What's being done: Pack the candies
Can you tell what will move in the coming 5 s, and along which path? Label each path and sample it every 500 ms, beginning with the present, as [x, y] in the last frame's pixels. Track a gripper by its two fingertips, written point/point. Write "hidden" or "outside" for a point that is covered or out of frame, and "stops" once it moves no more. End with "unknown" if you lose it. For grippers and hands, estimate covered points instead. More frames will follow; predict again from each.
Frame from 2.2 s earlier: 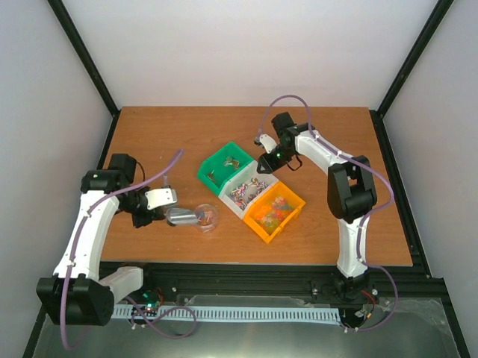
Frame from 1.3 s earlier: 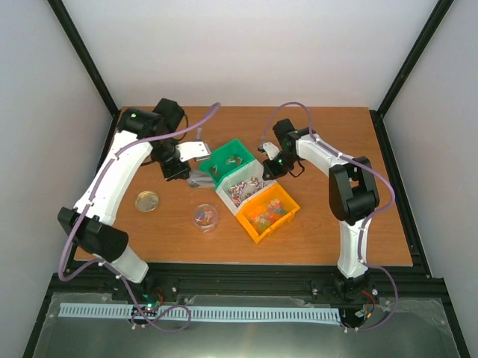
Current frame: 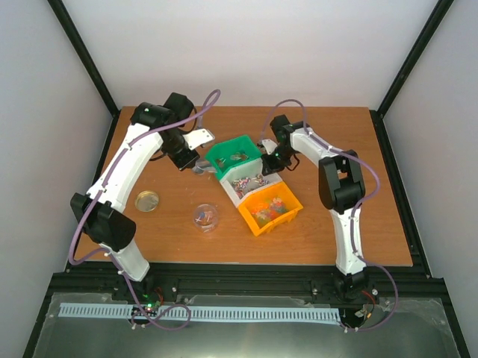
metal scoop: [202, 166] [205, 163] [206, 164] [215, 172] [227, 183] [230, 184] stops
robot's left gripper: [191, 165]/[192, 166] [195, 163]/[196, 164] [192, 160]/[193, 161] [204, 168]/[205, 170] [220, 177]/[221, 179] [223, 178]/[223, 179] [224, 180]/[225, 181] [225, 182]/[226, 184] [229, 181]/[230, 182] [227, 179]/[228, 181] [223, 184]/[223, 185]

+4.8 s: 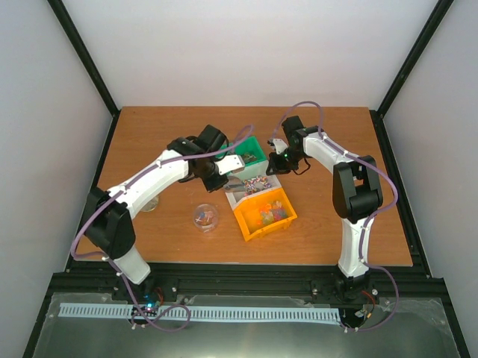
metal scoop: [232, 183] [237, 186] [236, 184] [234, 182] [230, 183] [240, 181] [249, 179] stops
small swirl lollipop: [257, 185] [258, 183] [258, 183] [258, 183] [259, 183] [260, 181] [261, 180] [263, 178] stops
robot's left gripper: [222, 182]/[223, 183] [227, 183]/[227, 184] [235, 181]/[236, 182] [226, 179]/[227, 181] [224, 178]/[225, 179] [229, 182]/[229, 184] [242, 178]/[243, 180] [241, 181]/[242, 183] [237, 183]/[238, 184] stops

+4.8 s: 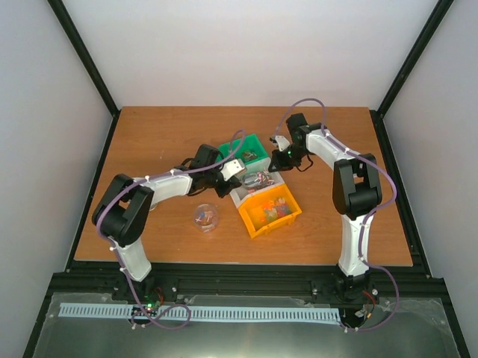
metal scoop: [249, 181] [246, 177] [238, 174] [221, 176] [201, 189] [194, 204] [188, 219] [185, 217] [183, 212] [182, 210] [185, 202]
small swirl lollipop: [265, 178] [264, 175] [257, 172] [242, 173] [222, 186] [216, 204] [210, 221] [216, 226] [225, 228] stops
robot's left gripper: [239, 183]/[240, 184] [235, 182]/[235, 183] [228, 177]/[228, 179] [207, 178]/[208, 179] [185, 193]/[186, 195] [177, 211]/[178, 212] [175, 222]/[176, 223] [174, 217]/[174, 218] [171, 211]/[172, 212] [170, 211]/[170, 213] [171, 200]/[172, 202]

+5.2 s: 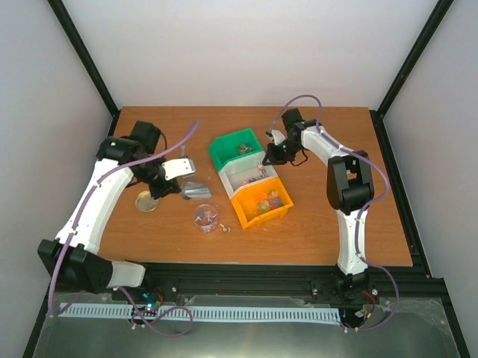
metal scoop: [191, 190] [217, 191] [234, 192] [246, 192] [259, 190] [254, 191] [251, 190] [249, 188] [228, 190] [203, 195] [194, 211]
robot's left gripper: [179, 189]/[179, 191] [215, 186]/[216, 187] [226, 188]/[226, 189] [236, 188]/[236, 190] [248, 191]/[248, 192] [241, 193]/[241, 194] [237, 194]/[238, 195] [235, 189]/[236, 191] [216, 186]/[217, 187] [189, 200]/[190, 201] [179, 216]/[180, 218]

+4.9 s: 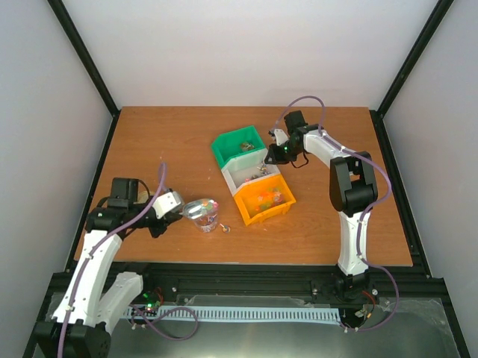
metal scoop: [195, 210] [190, 220] [186, 220] [182, 217] [195, 199] [226, 198] [241, 197] [252, 196] [254, 194] stops
robot's left gripper: [180, 214]/[181, 216] [176, 224]/[176, 226] [172, 222]/[172, 224] [167, 217]/[167, 219] [177, 197]/[177, 199] [216, 198]/[216, 199] [234, 192]/[234, 194] [240, 194]/[241, 196] [254, 193]/[255, 194] [243, 193]/[244, 195] [237, 194]/[237, 195]
robot's right gripper: [266, 163]/[269, 163] [266, 163]/[269, 163] [265, 165]/[270, 165] [264, 167]/[275, 167] [272, 159]/[284, 159] [284, 174]/[293, 174] [282, 180]/[288, 181] [281, 183]/[283, 183] [281, 181]/[283, 181] [282, 181]/[284, 181] [286, 181]/[294, 181]

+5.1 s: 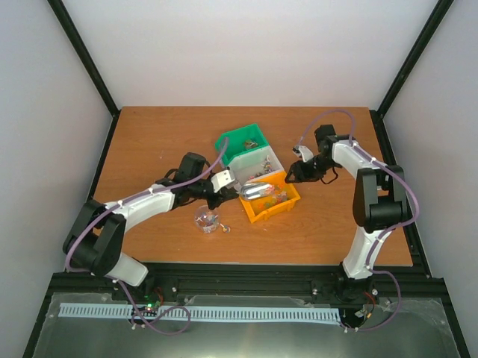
metal scoop: [252, 191] [251, 181] [211, 176] [185, 194] [184, 214] [183, 215] [181, 216] [180, 216] [181, 207] [179, 176] [177, 160]
robot's left gripper: [237, 193]/[238, 195] [236, 186]/[236, 187] [195, 183]/[196, 185] [169, 200]/[170, 202] [166, 218]/[167, 220] [161, 219]/[161, 221] [165, 220]/[166, 221] [166, 215]/[166, 217] [166, 207]/[167, 209] [169, 168]/[170, 168] [170, 163]/[171, 164]
robot's right gripper: [286, 181]/[296, 181] [286, 177]/[303, 174] [285, 179]/[303, 174] [282, 177]/[300, 170] [279, 176]/[296, 170] [277, 171]/[294, 166] [277, 171]/[294, 166] [276, 171]/[293, 166] [276, 169]/[293, 164] [280, 155]/[298, 146] [287, 136]/[309, 124]

